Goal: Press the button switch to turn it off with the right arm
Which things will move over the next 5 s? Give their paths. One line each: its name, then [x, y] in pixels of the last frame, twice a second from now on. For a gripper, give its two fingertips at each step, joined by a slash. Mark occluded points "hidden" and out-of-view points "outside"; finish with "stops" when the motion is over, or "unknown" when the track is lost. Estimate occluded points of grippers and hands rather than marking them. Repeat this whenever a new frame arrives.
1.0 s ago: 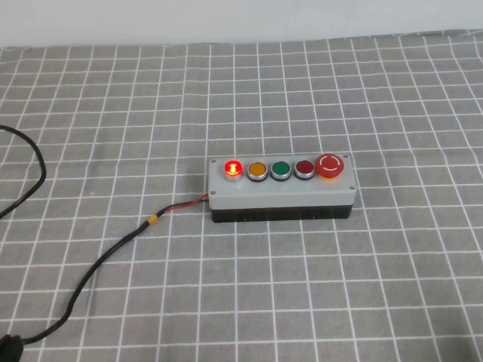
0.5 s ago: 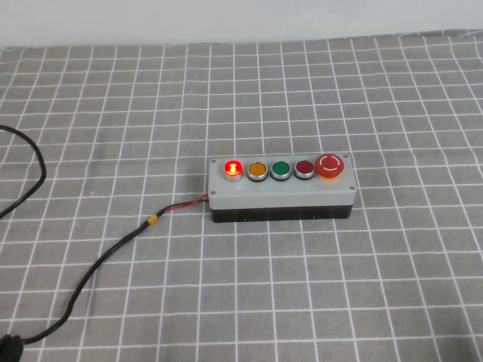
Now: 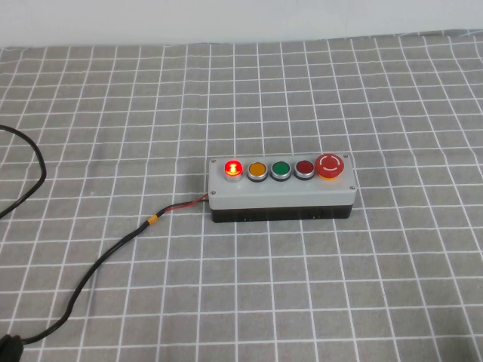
right gripper: outside outside outside outside outside [304, 177]/[303, 172] [223, 159]/[224, 155] [230, 160]/[235, 158] [234, 156]/[238, 155] [237, 152]/[242, 151] [310, 170]/[312, 167]

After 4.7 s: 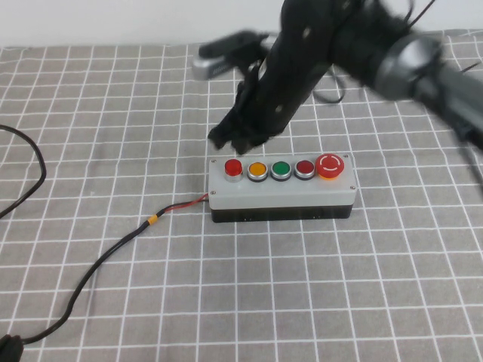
right gripper: [239, 151]/[243, 149] [357, 183]/[358, 179] [429, 203]/[427, 196] outside outside outside outside outside outside outside outside

